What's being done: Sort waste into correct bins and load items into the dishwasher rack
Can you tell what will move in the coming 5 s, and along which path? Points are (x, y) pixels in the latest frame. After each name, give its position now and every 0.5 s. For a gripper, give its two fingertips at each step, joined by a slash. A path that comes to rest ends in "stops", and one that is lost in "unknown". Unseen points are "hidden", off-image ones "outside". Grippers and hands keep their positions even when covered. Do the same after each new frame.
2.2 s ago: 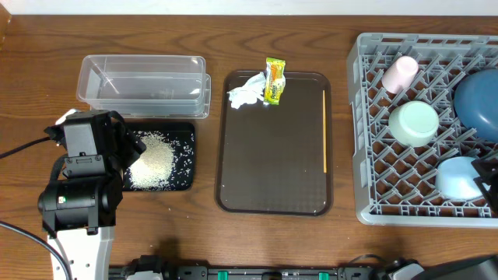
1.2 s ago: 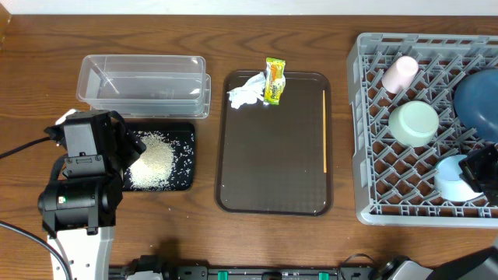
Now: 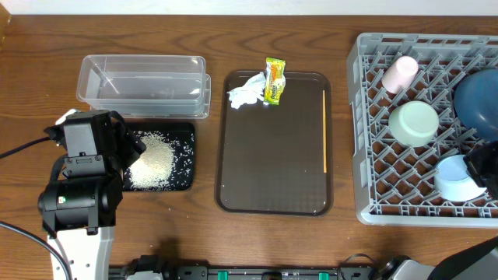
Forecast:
wooden chopsticks: (324, 131) (324, 131) (324, 131) (324, 131) (324, 131) (324, 131) (321, 132) (316, 132) (321, 125) (366, 91) (382, 87)
robot's right gripper: (471, 171)/(471, 171) (466, 177)/(466, 177) (485, 180)/(485, 180) (439, 131)/(445, 139) (334, 121)/(371, 123) (303, 104)/(332, 103) (305, 119)/(329, 118) (305, 125)/(327, 125) (312, 127)/(312, 127) (351, 82)/(351, 82) (389, 72)/(393, 72)

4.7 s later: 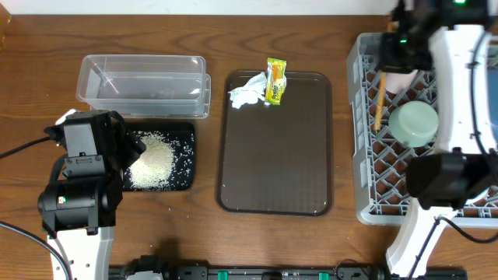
wooden chopsticks: (384, 78) (380, 89) (372, 85) stops
robot's left gripper: (92, 161)/(124, 134) (92, 161)/(124, 134) (92, 161)/(124, 134) (92, 161)/(124, 134) (92, 161)/(124, 134) (92, 161)/(124, 134) (136, 159)/(162, 133) (222, 122)/(248, 115) (255, 67)/(291, 71) (267, 67)/(296, 75) (261, 77)/(289, 86)
robot's right gripper: (386, 70)/(386, 70) (377, 78)/(397, 79) (374, 94)/(388, 96) (369, 98)/(385, 100) (408, 117)/(462, 133) (424, 142)/(470, 170) (422, 142)/(466, 170) stops

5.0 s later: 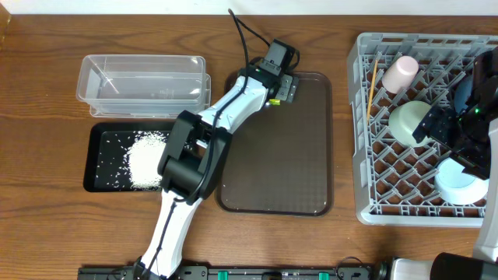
yellow snack wrapper: (275, 81) (279, 85) (274, 86) (235, 77) (196, 67) (164, 64) (163, 83) (162, 92) stops
robot's left gripper: (261, 77)/(289, 86) (270, 79)/(294, 88) (278, 85)/(283, 87) (281, 77)/(282, 78) (207, 45)/(208, 45) (150, 67)/(151, 67) (146, 84)/(155, 58) (221, 55)/(245, 46) (254, 74)/(279, 82) (240, 81)/(263, 89) (249, 90)/(256, 92)

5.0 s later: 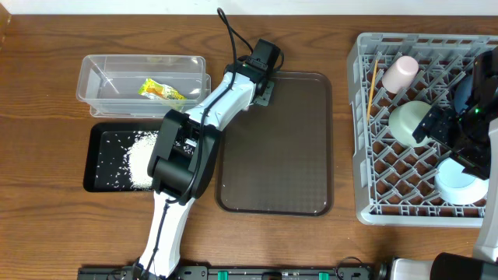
crumpled white napkin: (248, 93) hidden (159, 77) (158, 81) stops
robot's left gripper: (249, 90)/(256, 92) (228, 51)/(229, 51) (151, 66)/(154, 61) (143, 83)/(154, 62) (115, 123)/(132, 96) (119, 215)/(142, 179) (120, 233)/(146, 194) (123, 242)/(149, 201) (138, 202)/(167, 176) (144, 194)/(173, 174) (142, 190)/(170, 171)

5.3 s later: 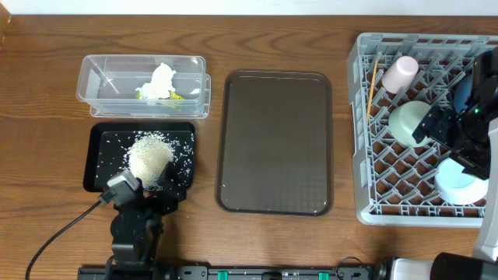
robot's left gripper: (141, 178)/(171, 164) (139, 169)/(172, 159) (136, 163)/(171, 155) (129, 163)/(168, 156) stops
robot's right gripper: (421, 142)/(465, 170) (421, 142)/(465, 170) (421, 142)/(465, 170) (421, 142)/(465, 170) (421, 142)/(465, 170) (421, 142)/(465, 170) (421, 142)/(465, 170) (435, 151)/(483, 184) (444, 155)/(495, 188) (397, 146)/(441, 163) (358, 149)/(396, 152)

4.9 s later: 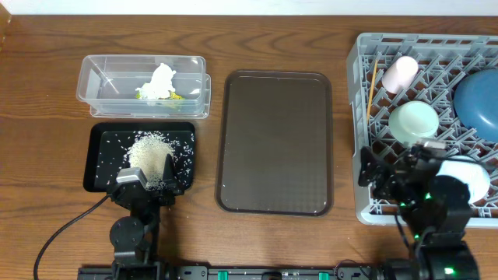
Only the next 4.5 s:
robot's right gripper: (363, 149)/(401, 154) (355, 158)/(389, 158) (355, 160)/(390, 161) (372, 154)/(408, 160) (369, 157)/(410, 159) stops

